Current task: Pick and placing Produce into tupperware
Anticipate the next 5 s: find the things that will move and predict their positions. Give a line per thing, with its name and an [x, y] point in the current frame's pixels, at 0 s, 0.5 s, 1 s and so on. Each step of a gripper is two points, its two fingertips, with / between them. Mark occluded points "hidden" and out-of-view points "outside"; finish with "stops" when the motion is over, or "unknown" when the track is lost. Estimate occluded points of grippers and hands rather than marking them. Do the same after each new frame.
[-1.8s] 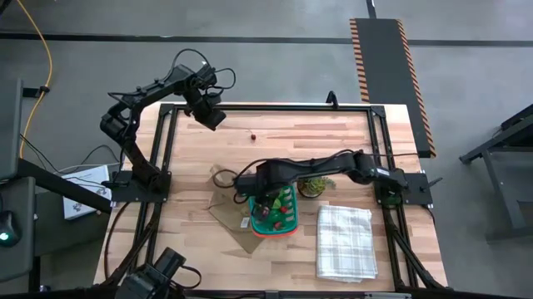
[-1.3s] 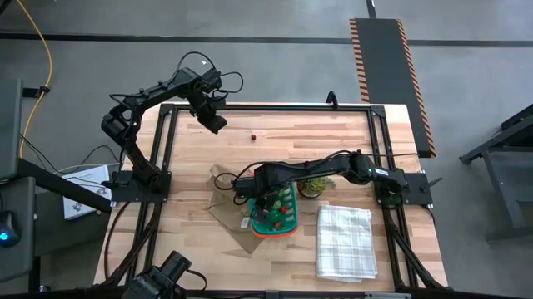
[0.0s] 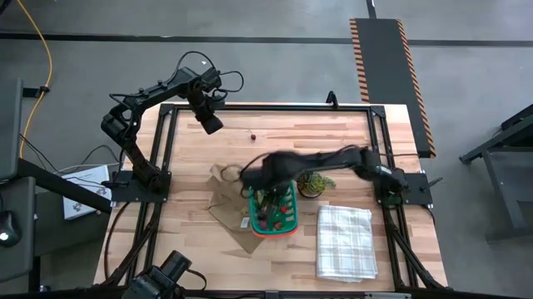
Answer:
robot's left gripper: [213, 130]/[214, 130] [223, 131]/[223, 131] [249, 119]/[249, 119] [264, 75]/[264, 75] [243, 52]/[243, 52] [238, 88]/[238, 88] [235, 107]/[237, 113] [243, 121]/[243, 127] stops
robot's right gripper: [274, 200]/[277, 192] [262, 151]/[264, 141] [276, 98]/[277, 92] [276, 99]/[277, 97] [290, 89]/[292, 88] [292, 87]/[293, 85] [291, 91]/[291, 90] [294, 88]/[295, 87] stops

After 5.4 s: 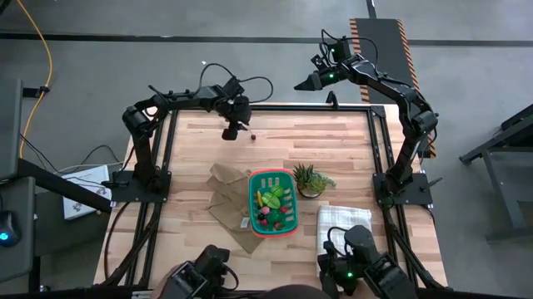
dark red cherry: [253, 136] [253, 136] [253, 136] [253, 136] [253, 136] [255, 135] [259, 126] [263, 120] [263, 137] [264, 150] hidden
robot's left gripper: [248, 126]/[247, 130] [249, 126]/[248, 130] [249, 128]/[248, 132] [249, 128]/[248, 132] [249, 129]/[249, 131] [249, 130]/[249, 130] [251, 127]/[251, 127] [256, 112]/[256, 112] [265, 124]/[265, 124] [255, 148]/[255, 148] [256, 169]/[256, 169]
robot's right gripper: [294, 88]/[295, 88] [294, 88]/[295, 88] [294, 89]/[295, 88] [294, 89]/[295, 88] [294, 89]/[295, 88] [294, 89]/[295, 88] [294, 89]/[295, 88] [299, 83]/[299, 82] [312, 71]/[312, 69] [306, 77]/[305, 75] [311, 83]/[312, 82]

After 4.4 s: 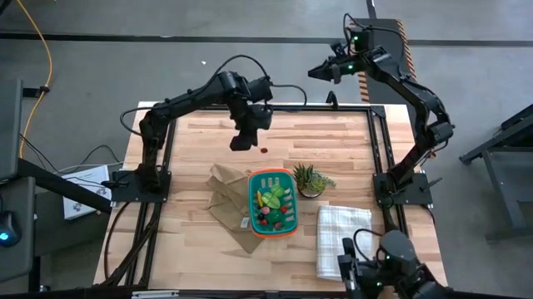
dark red cherry: [264, 150] hidden hidden hidden hidden hidden hidden [261, 212] stops
robot's left gripper: [256, 144]/[256, 144] [255, 166]/[255, 166] [263, 177]/[263, 177] [267, 198]/[267, 198] [267, 197]/[267, 197] [266, 198]/[267, 199] [269, 200]/[271, 206] [282, 154]/[282, 154] [230, 116]/[230, 117] [201, 117]/[201, 117] [212, 139]/[212, 139]
robot's right gripper: [308, 75]/[308, 73] [307, 83]/[308, 82] [323, 91]/[325, 89] [335, 103]/[336, 99] [336, 105]/[337, 101] [336, 106]/[338, 102] [337, 108]/[338, 104] [340, 109]/[340, 108] [359, 122]/[359, 122] [362, 116]/[362, 116] [346, 119]/[346, 119]

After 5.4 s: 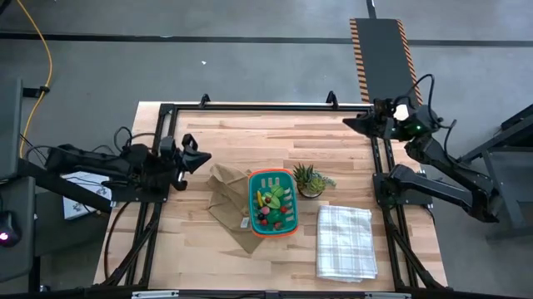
robot's left gripper: [212, 155]/[212, 155] [213, 160]/[213, 160] [214, 160]/[214, 160] [217, 162]/[217, 162] [218, 174]/[218, 174] [214, 170]/[214, 170] [210, 167]/[210, 167] [210, 162]/[210, 162] stops
robot's right gripper: [342, 120]/[342, 120] [341, 124]/[341, 124] [339, 127]/[339, 127] [339, 127]/[339, 127] [338, 133]/[338, 133] [338, 134]/[338, 134] [338, 136]/[338, 136] [338, 136]/[338, 136] [338, 137]/[338, 137] [356, 138]/[356, 138] [365, 135]/[365, 135]

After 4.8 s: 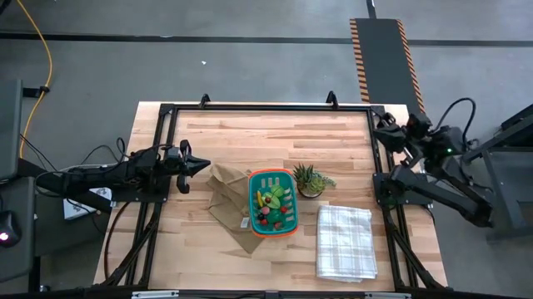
robot's right gripper: [369, 132]/[369, 132] [350, 140]/[350, 140] [342, 149]/[342, 149] [336, 162]/[336, 162] [334, 168]/[334, 168] [333, 173]/[333, 173] stops

